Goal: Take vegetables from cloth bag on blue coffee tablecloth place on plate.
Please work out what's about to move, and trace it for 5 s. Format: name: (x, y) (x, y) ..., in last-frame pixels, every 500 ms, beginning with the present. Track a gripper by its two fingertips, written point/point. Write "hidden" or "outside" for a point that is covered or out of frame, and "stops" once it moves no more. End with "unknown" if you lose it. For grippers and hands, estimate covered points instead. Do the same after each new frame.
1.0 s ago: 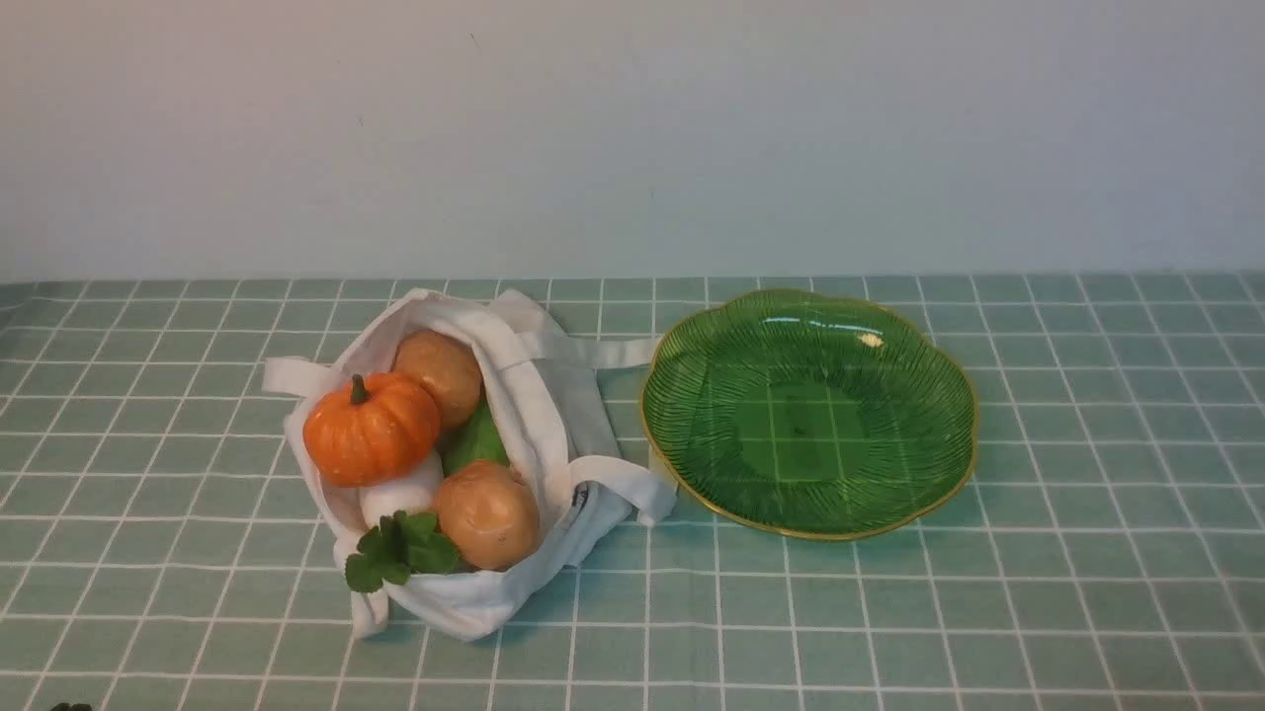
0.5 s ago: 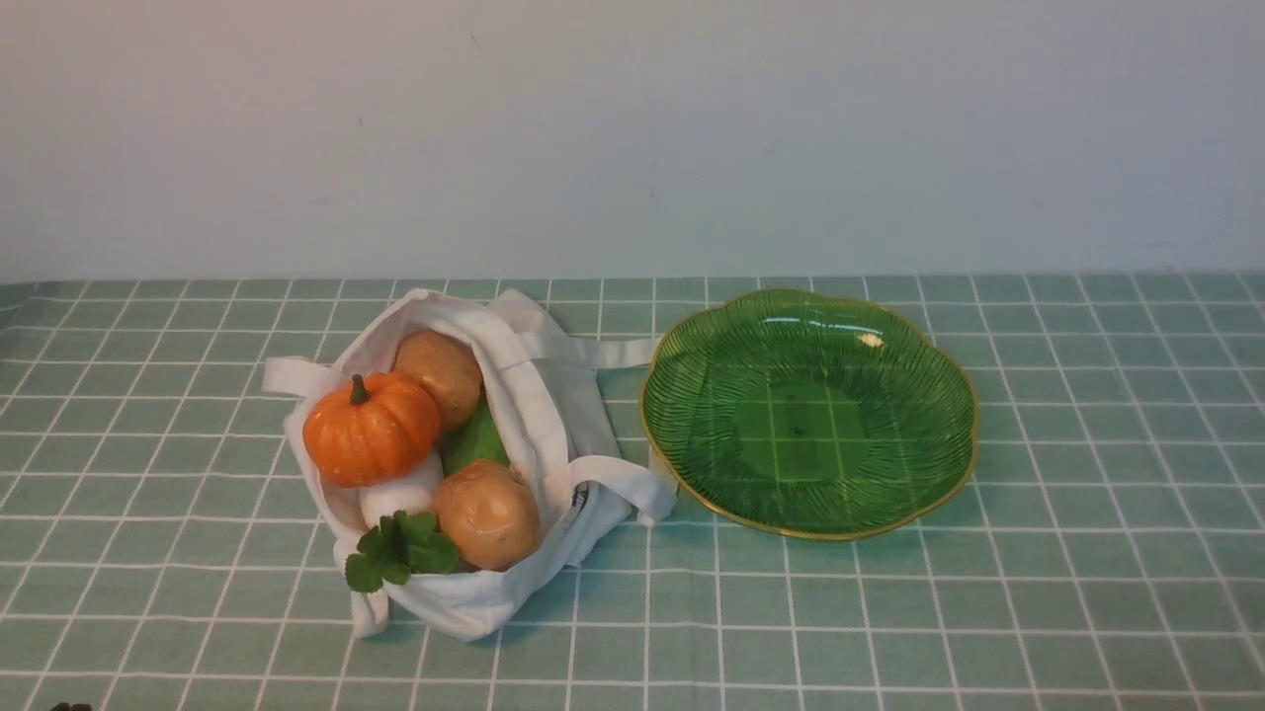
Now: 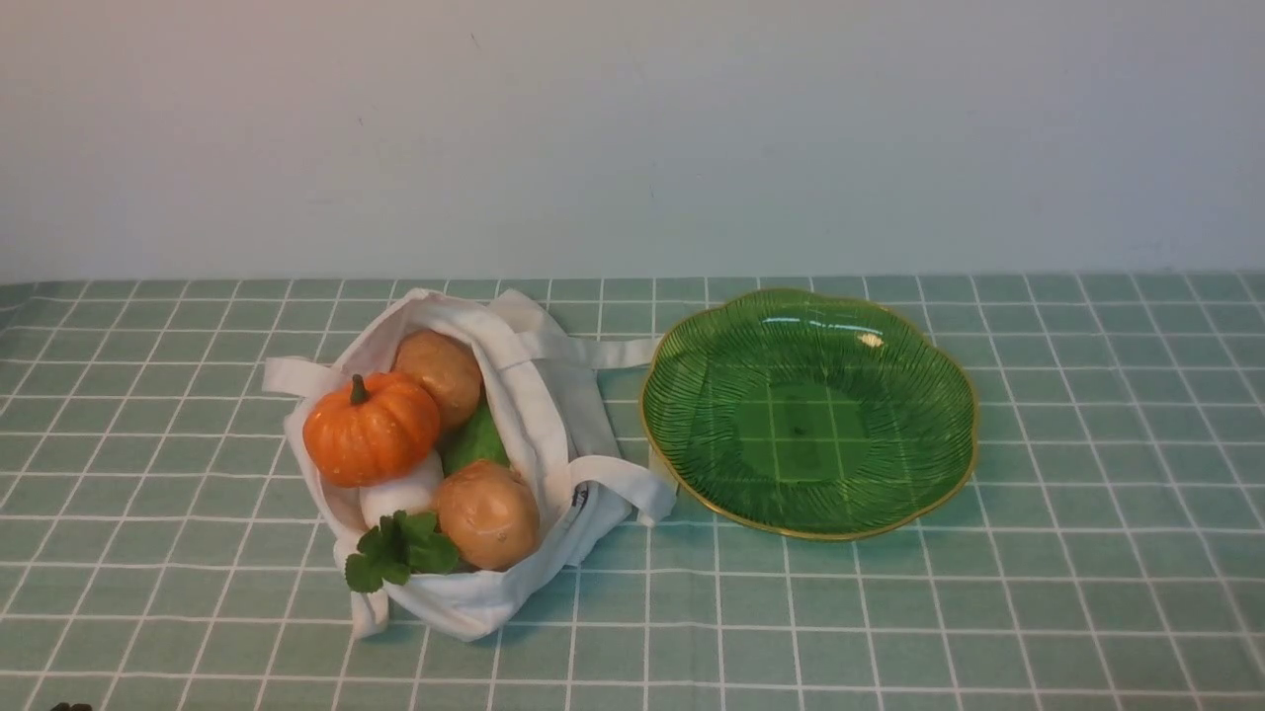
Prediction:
small orange pumpkin: (372, 429) (372, 429) (372, 429) (372, 429) (372, 429) (372, 431) (372, 434) (374, 440) (374, 419) (427, 340) (711, 338)
robot's left gripper: outside outside outside (110, 601)/(110, 601) (223, 544)/(224, 544) (264, 370)/(338, 363) (316, 402)/(410, 397) (330, 423)/(411, 418) (333, 420)/(412, 414) (321, 269)/(409, 264) (691, 319)/(772, 329)

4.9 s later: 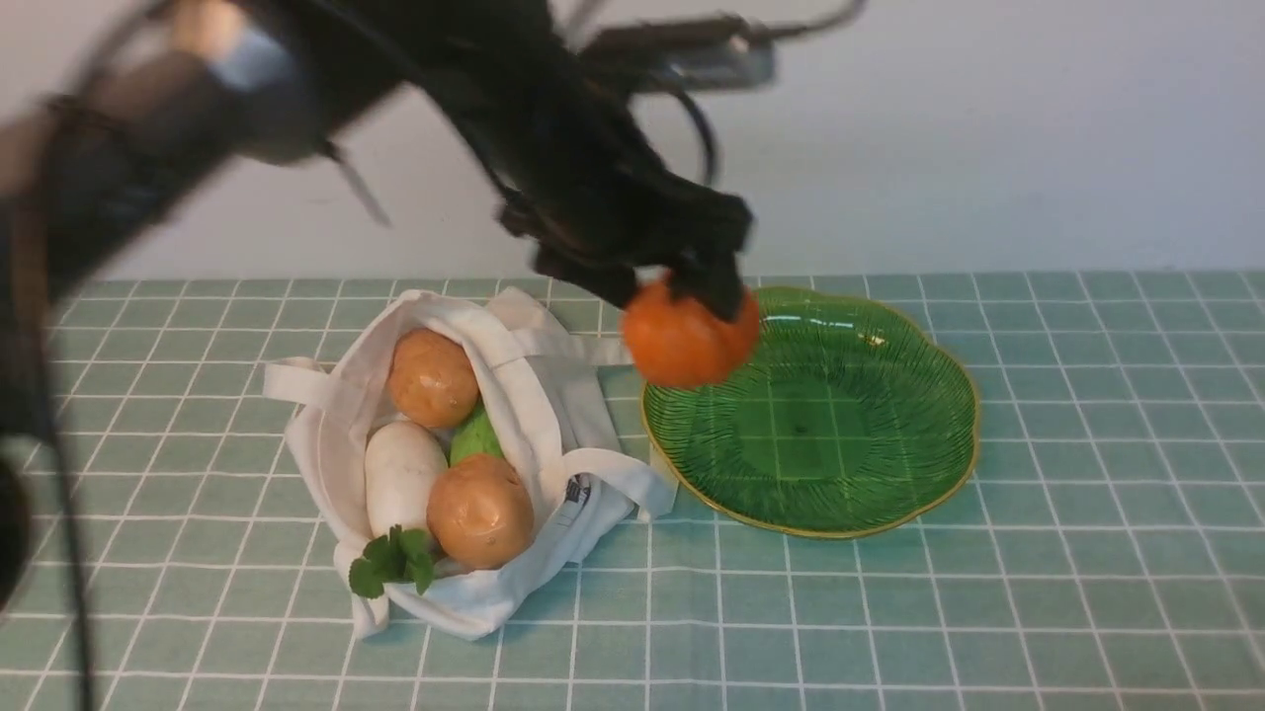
small orange pumpkin: (690, 332) (795, 361) (806, 387) stops
robot's left gripper: (645, 294)/(729, 302) (757, 340)/(831, 351) (753, 328)/(842, 344) (713, 75)/(715, 75) (415, 431)/(415, 431) (329, 639)/(329, 639) (321, 639)/(321, 639) (177, 635)/(177, 635) outside outside outside

